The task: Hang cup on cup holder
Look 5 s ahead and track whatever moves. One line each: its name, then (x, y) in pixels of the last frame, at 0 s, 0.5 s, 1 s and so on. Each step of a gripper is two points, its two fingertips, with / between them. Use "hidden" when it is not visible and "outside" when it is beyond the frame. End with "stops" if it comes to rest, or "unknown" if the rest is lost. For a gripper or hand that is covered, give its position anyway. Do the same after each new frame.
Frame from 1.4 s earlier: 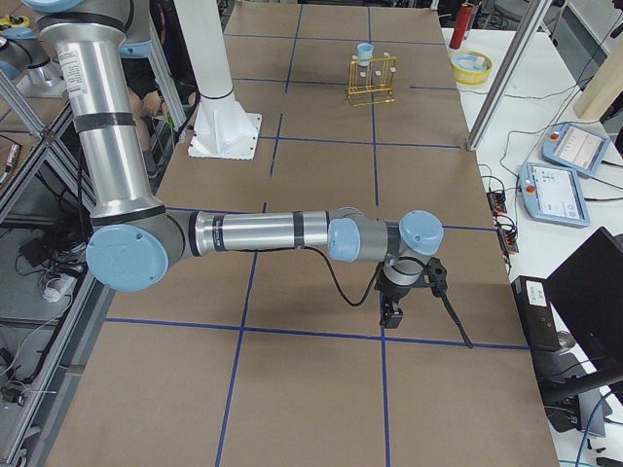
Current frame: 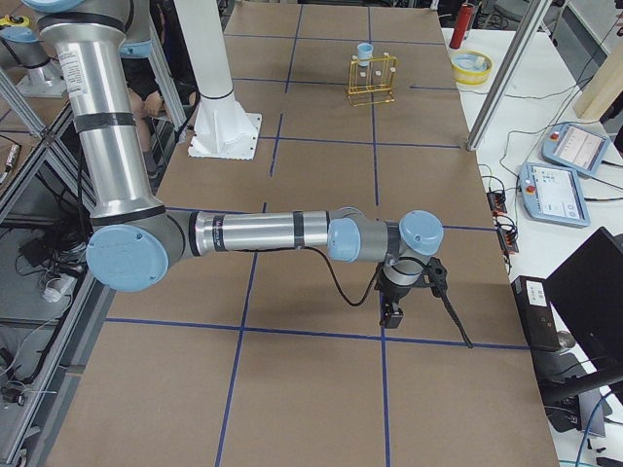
robot's left gripper: outside outside outside outside outside outside/(370, 4) (368, 8)/(367, 17) (365, 7)/(364, 16) (360, 16)/(361, 24) (352, 27)/(354, 34) (347, 35)/(350, 44)

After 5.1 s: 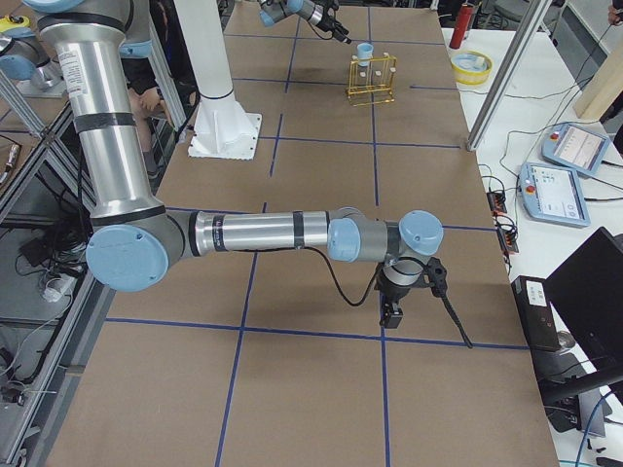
robot's left gripper: (346, 38)/(348, 46) (345, 43)/(346, 53) (348, 45)/(350, 56) (355, 46)/(357, 56) (360, 49)/(362, 60) (364, 52)/(367, 62) (366, 55)/(369, 65) (366, 56)/(369, 65) stops

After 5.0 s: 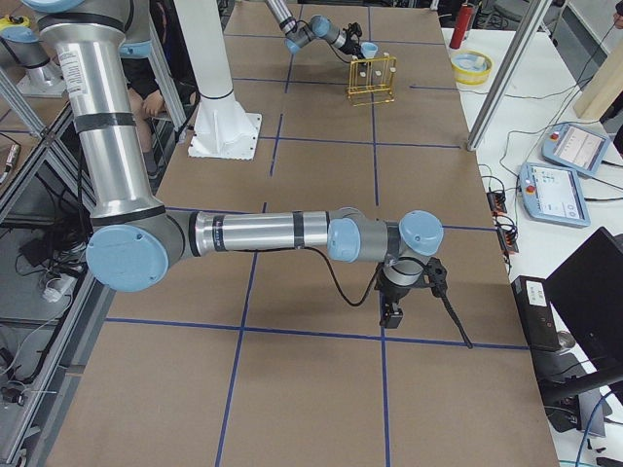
light blue cup: (368, 54) (367, 44) (367, 34) (366, 24) (363, 21) (360, 20) (357, 19) (353, 19) (350, 19) (350, 26) (350, 35)
robot's left gripper: (365, 61)/(368, 68) (370, 55)/(372, 61) (371, 46)/(372, 53) (368, 32)/(367, 41) (366, 27)/(363, 39) (364, 24)/(360, 39) (365, 14)/(361, 29) (362, 6)/(360, 18) (358, 6)/(356, 14) (355, 20)/(354, 25) (356, 29)/(355, 32)

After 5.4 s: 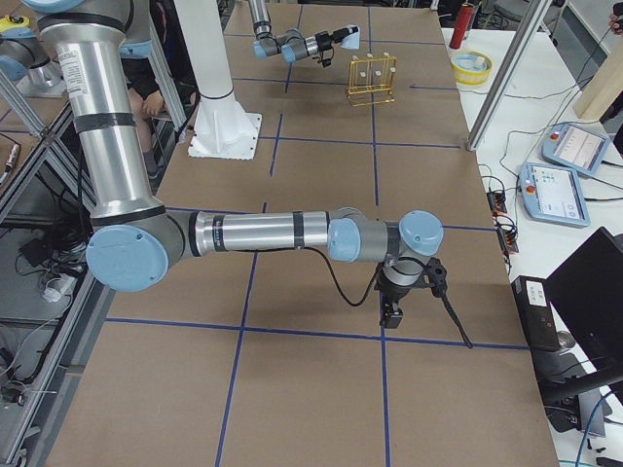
light blue cup: (350, 38) (351, 41) (352, 44) (352, 48) (352, 52) (353, 57) (353, 62) stops
robot's left gripper: (356, 32)/(355, 35) (357, 37)/(356, 39) (357, 39)/(356, 41) (357, 43)/(356, 45) (357, 48)/(356, 49) (358, 50)/(356, 51) (356, 50)/(355, 52) (355, 44)/(354, 47) (351, 22)/(351, 30) (348, 5)/(349, 22) outside/(347, 22)

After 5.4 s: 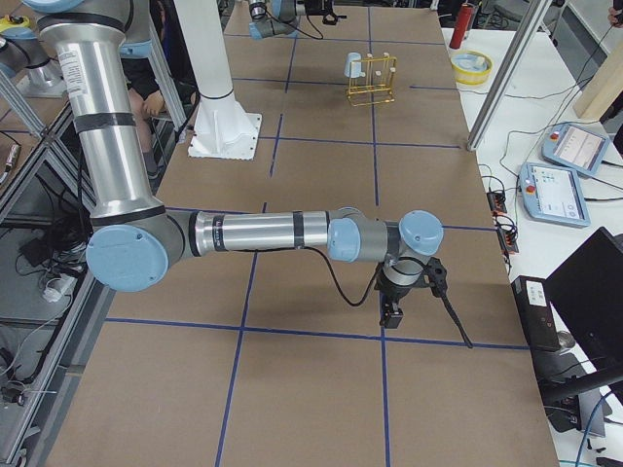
robot's left gripper: outside/(345, 20) (346, 10)/(341, 28) (347, 27)/(338, 40) (351, 33)/(342, 43) (346, 38)/(337, 47) (346, 31)/(340, 41) (356, 10)/(352, 20) outside/(347, 4) outside/(341, 1) stops

